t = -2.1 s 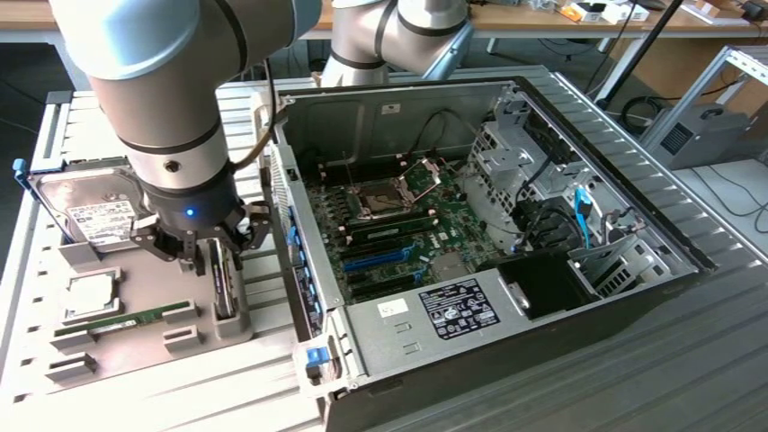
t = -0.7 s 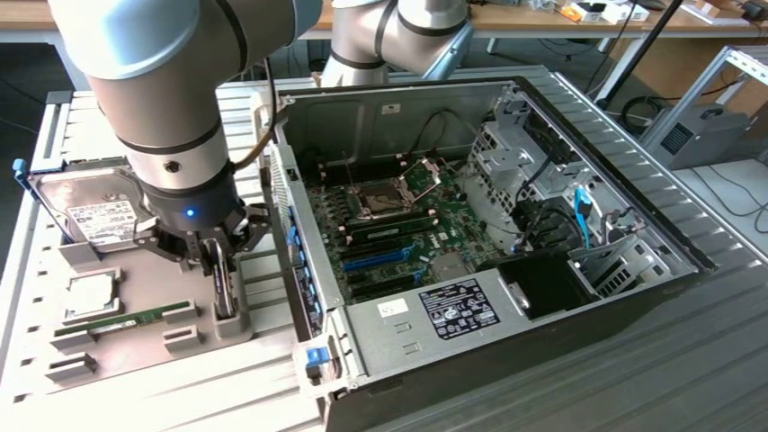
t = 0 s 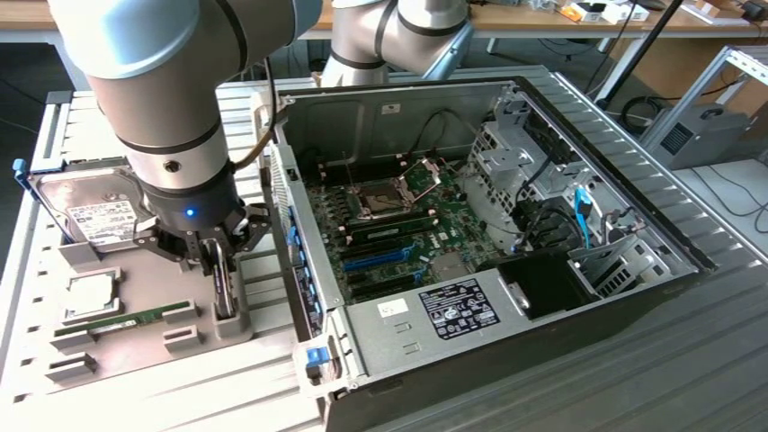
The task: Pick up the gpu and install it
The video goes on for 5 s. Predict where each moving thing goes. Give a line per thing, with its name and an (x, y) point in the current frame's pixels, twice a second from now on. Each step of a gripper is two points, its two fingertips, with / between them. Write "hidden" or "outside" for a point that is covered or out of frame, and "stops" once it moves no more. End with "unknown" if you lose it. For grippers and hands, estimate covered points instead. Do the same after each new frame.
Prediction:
graphics card: (221, 269) (220, 270) (220, 270) (220, 270) (220, 270) (220, 270) (219, 269) (218, 266) (217, 263) (216, 259) (214, 251)
gripper: (230, 262)/(209, 265) (230, 262)/(209, 265) (228, 263)/(212, 265) (228, 263)/(212, 265) (228, 263)/(212, 265) (227, 262)/(212, 265) (227, 262)/(212, 265) (226, 260)/(211, 263) (225, 256)/(210, 259) (224, 250)/(208, 253) (221, 241)/(205, 244)

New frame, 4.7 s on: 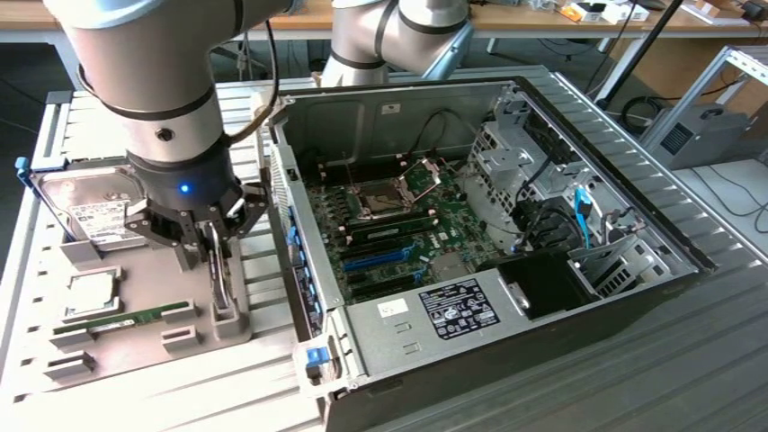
graphics card: (216, 258) (212, 245) (208, 229) (202, 213) (198, 198) (195, 187) (192, 175) (189, 164) (186, 155) (185, 150) (183, 144)
gripper: (223, 246)/(207, 249) (220, 237)/(204, 240) (216, 220)/(198, 223) (212, 206)/(194, 209) (208, 189)/(189, 192) (205, 177)/(185, 179) (201, 161)/(180, 164) (198, 148)/(176, 151) (195, 139)/(173, 142) (194, 136)/(172, 138) (192, 128)/(169, 130)

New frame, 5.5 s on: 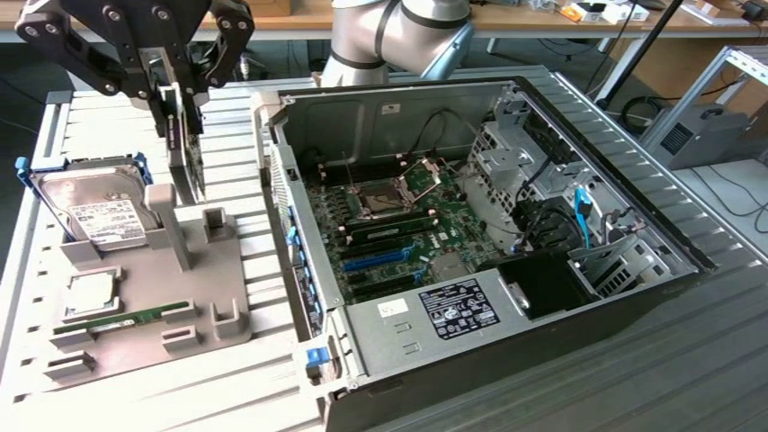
graphics card: (181, 139) (181, 138) (180, 137) (181, 136) (191, 134) (206, 132) (232, 129) (257, 126) (279, 124) (298, 122) (313, 122)
gripper: (191, 124)/(168, 126) (191, 123)/(168, 126) (190, 120)/(167, 123) (191, 120)/(167, 123) (197, 120)/(174, 122) (215, 118)/(192, 120) (238, 115)/(216, 117) (262, 113)/(241, 115) (284, 110)/(264, 113) (301, 109)/(281, 111) (316, 107)/(296, 109)

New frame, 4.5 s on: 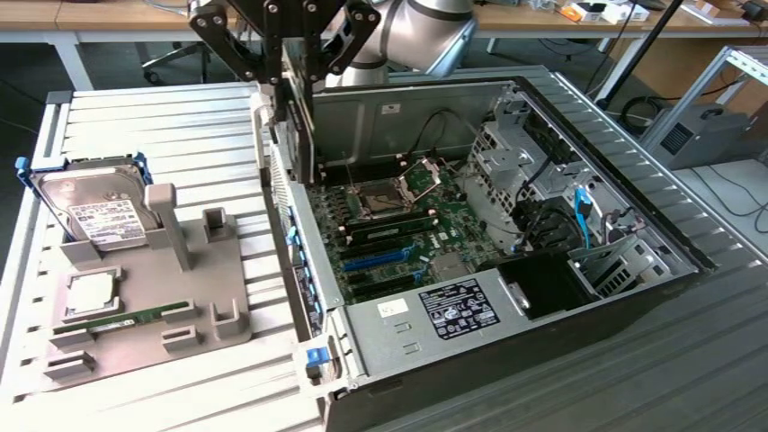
graphics card: (298, 122) (313, 122) (329, 120) (344, 119) (359, 117) (372, 116) (386, 115) (398, 113) (410, 111) (421, 110) (434, 108)
gripper: (301, 109)/(281, 111) (316, 107)/(296, 109) (330, 106)/(311, 108) (346, 105)/(327, 106) (360, 103)/(341, 105) (375, 102)/(358, 103) (388, 101)/(370, 102) (399, 99)/(382, 101) (411, 98)/(394, 100) (424, 97)/(407, 99) (437, 96)/(422, 97)

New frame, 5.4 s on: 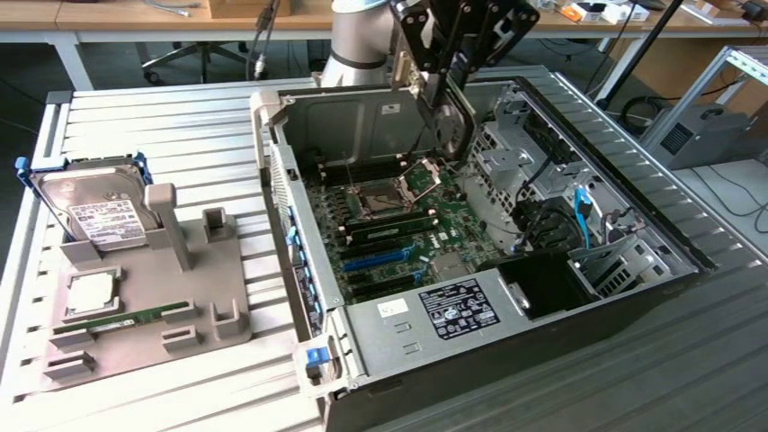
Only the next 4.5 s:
graphics card: (444, 107) (454, 106) (463, 104) (470, 104) (476, 103) (481, 102) (485, 102) (498, 99) (509, 98) (517, 97)
gripper: (447, 95)/(432, 96) (459, 94)/(443, 95) (470, 93)/(455, 94) (477, 92)/(462, 94) (478, 92)/(463, 94) (481, 92)/(466, 93) (491, 91)/(477, 92) (508, 89)/(494, 91) (519, 88)/(505, 90) (525, 88)/(511, 89)

